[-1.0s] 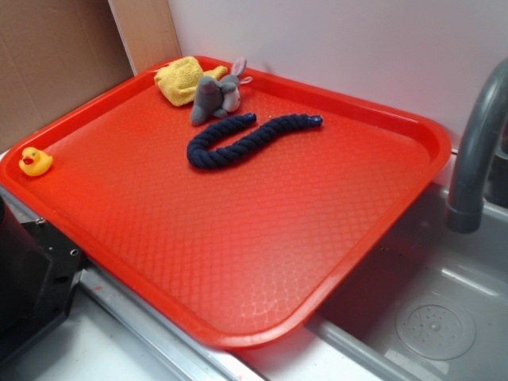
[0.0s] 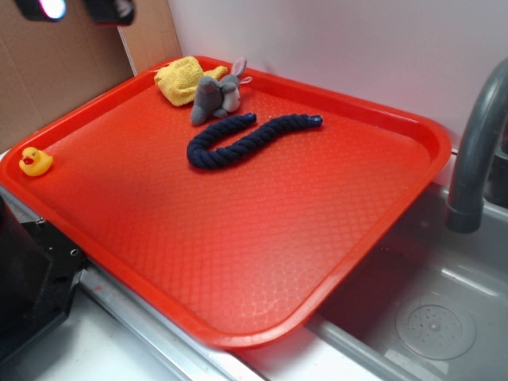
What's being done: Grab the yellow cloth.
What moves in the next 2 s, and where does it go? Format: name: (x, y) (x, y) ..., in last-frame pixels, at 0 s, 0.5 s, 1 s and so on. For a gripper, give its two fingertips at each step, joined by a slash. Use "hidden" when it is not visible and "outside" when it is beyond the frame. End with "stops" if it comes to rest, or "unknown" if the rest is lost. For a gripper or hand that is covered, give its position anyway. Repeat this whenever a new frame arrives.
yellow cloth: (186, 80) (186, 80) (186, 80) (177, 55) (169, 30)
gray plush bunny: (217, 95) (217, 95) (217, 95) (213, 101) (208, 106)
robot's right gripper: (58, 19)/(115, 20) (138, 52)/(191, 42) (160, 82)/(206, 77) (164, 103)/(190, 104) (160, 59)/(173, 59)

